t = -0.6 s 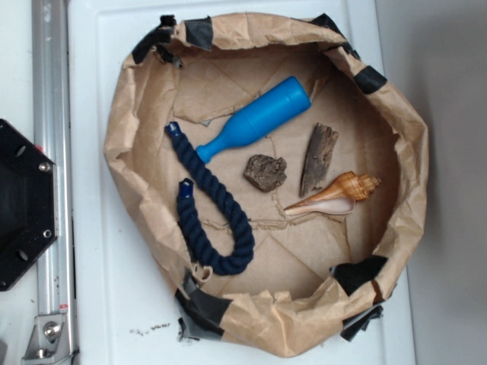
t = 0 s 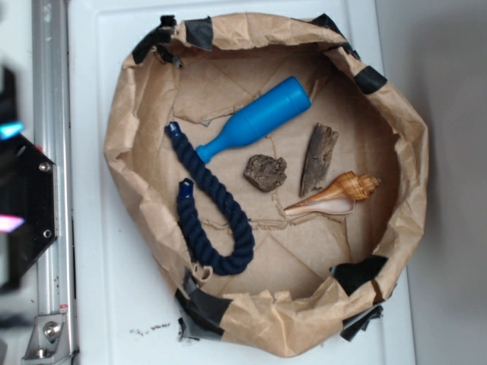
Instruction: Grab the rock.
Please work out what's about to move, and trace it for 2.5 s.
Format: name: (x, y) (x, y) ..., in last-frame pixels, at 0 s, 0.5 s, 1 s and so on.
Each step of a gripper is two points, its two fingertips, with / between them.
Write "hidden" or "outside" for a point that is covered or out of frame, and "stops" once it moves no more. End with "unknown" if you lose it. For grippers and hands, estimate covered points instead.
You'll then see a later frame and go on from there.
blue plastic bottle: (259, 117) (255, 116) (239, 109) (225, 103) (220, 98) (218, 96)
black robot gripper: (21, 128)/(22, 222) (165, 125)/(183, 174) (208, 144)/(244, 172) (246, 159)/(293, 171) (256, 162)/(296, 172) (278, 166)/(323, 176)

